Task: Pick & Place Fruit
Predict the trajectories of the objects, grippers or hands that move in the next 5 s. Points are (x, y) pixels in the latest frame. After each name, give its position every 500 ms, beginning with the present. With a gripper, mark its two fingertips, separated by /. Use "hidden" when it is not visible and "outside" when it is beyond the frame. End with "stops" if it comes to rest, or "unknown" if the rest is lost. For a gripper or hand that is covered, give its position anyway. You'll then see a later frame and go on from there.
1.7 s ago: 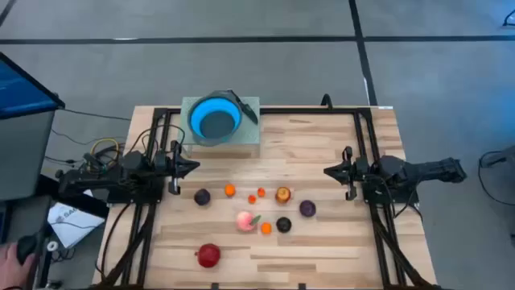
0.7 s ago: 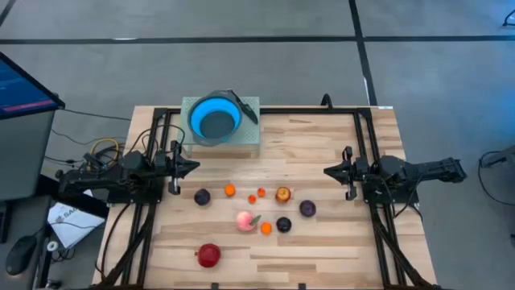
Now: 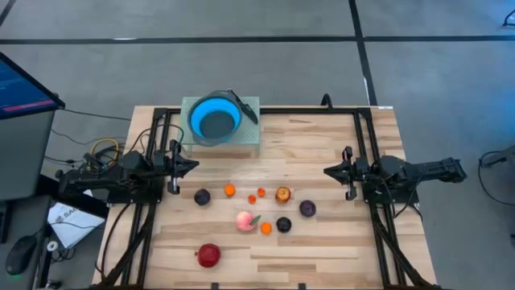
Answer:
dark purple plum: (202, 197) (202, 197) (202, 197) (202, 196) (203, 195) (205, 193) (209, 189) stops
robot's left gripper: (199, 163)/(199, 163) (201, 160)/(201, 160) (232, 184)/(232, 185) (206, 205)/(208, 212) (189, 201)/(198, 212) (195, 189)/(203, 202) (201, 186)/(209, 196) (203, 189)/(210, 203) (202, 188)/(206, 204) (202, 181)/(207, 196) (212, 180)/(216, 197)
robot's right gripper: (324, 171)/(323, 170) (326, 169)/(325, 168) (329, 162)/(328, 161) (327, 162)/(327, 161) (327, 161)/(327, 160) stops

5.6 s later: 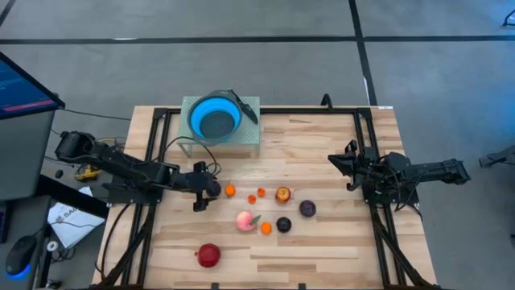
dark purple plum: (213, 188) (216, 189) (219, 189) (227, 186) (240, 179) (245, 181) (235, 189) (229, 193) hidden (227, 200) (223, 159)
robot's left gripper: (216, 179)/(217, 198) (219, 183)/(219, 202) (219, 184)/(220, 198) (244, 184)/(245, 199) (259, 162)/(259, 179) (255, 175)/(254, 191) (243, 181)/(244, 196) (226, 192)/(226, 206) (205, 233)/(205, 242) (243, 191)/(229, 209) (219, 98)/(227, 111)

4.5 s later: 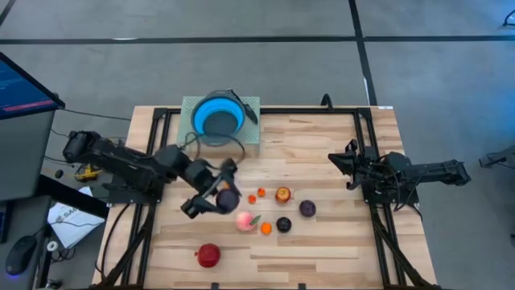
dark purple plum: (227, 200) (223, 159) (220, 118) stops
robot's left gripper: (243, 191)/(229, 209) (219, 98)/(227, 111) (222, 100)/(230, 112) (219, 100)/(228, 112) (222, 103)/(230, 115) (219, 99)/(229, 113) (223, 128)/(227, 145) (229, 189)/(232, 203) (221, 195)/(225, 206) stops
robot's right gripper: (328, 156)/(328, 155) (328, 157)/(328, 156) (329, 156)/(329, 155) (329, 156)/(329, 155) (329, 156)/(329, 156) (329, 157)/(329, 156) (324, 156)/(324, 154) (294, 188)/(293, 176) (288, 203)/(276, 186) (288, 202)/(277, 191) (287, 204)/(278, 193)

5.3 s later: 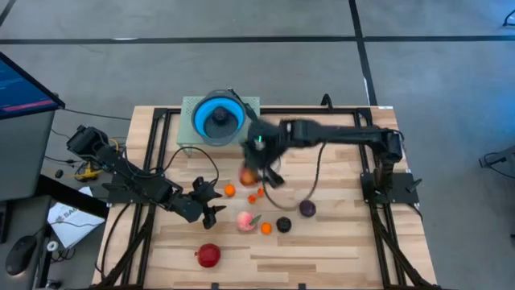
red-yellow apple: (249, 176) (221, 114) (230, 118) (232, 122) stops
robot's left gripper: (222, 197)/(226, 206) (224, 197)/(227, 207) (225, 197)/(228, 206) (225, 197)/(229, 206) (225, 197)/(229, 206) (225, 196)/(228, 206) (224, 193)/(226, 204) (225, 192)/(227, 203) (230, 185)/(235, 198) (230, 186)/(235, 196) (231, 189)/(235, 199)
robot's right gripper: (248, 182)/(239, 169) (219, 122)/(219, 107) (228, 124)/(229, 111) (230, 127)/(231, 114) (228, 126)/(229, 110) (230, 122)/(229, 104) (272, 171)/(270, 156) (268, 186)/(271, 172) (264, 186)/(267, 172) stops

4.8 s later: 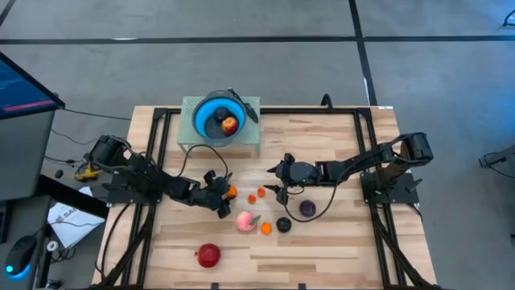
red pomegranate: (208, 255) (208, 255) (208, 255) (208, 255) (209, 255) (223, 248) (229, 245) (227, 248) (223, 255) (227, 255) (238, 244)
robot's left gripper: (231, 188)/(235, 197) (231, 190)/(236, 204) (221, 203)/(220, 220) (187, 247)/(187, 264) (193, 244)/(196, 261) (211, 238)/(215, 255) (228, 232)/(231, 250) (232, 236)/(232, 256) (209, 243)/(208, 263) (213, 244)/(215, 262) (224, 225)/(228, 242)

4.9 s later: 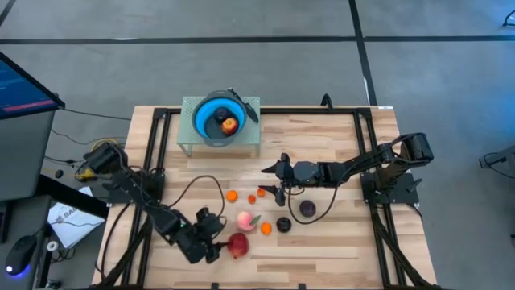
red pomegranate: (237, 245) (240, 242) (243, 240) (248, 235) (249, 234) (250, 233) (253, 233) (256, 234) (256, 236) (250, 228) (237, 210)
pink peach with leaf: (245, 221) (247, 220) (248, 219) (252, 213) (252, 211) stops
robot's left gripper: (224, 226)/(229, 242) (229, 233)/(224, 252) (234, 234)/(236, 252) (237, 226)/(243, 242) (232, 240)/(235, 256) (237, 238)/(243, 248) (243, 237)/(248, 244) (245, 238)/(247, 241) (247, 236)/(248, 238) (237, 231)/(237, 231) (222, 200)/(222, 200)
robot's right gripper: (259, 186)/(261, 172) (258, 186)/(261, 172) (258, 187)/(261, 173) (259, 204)/(260, 189) (264, 224)/(263, 208) (263, 223)/(263, 206) (263, 223)/(263, 206) (263, 223)/(263, 206) (264, 224)/(263, 207) (276, 239)/(275, 223) (277, 238)/(276, 222)

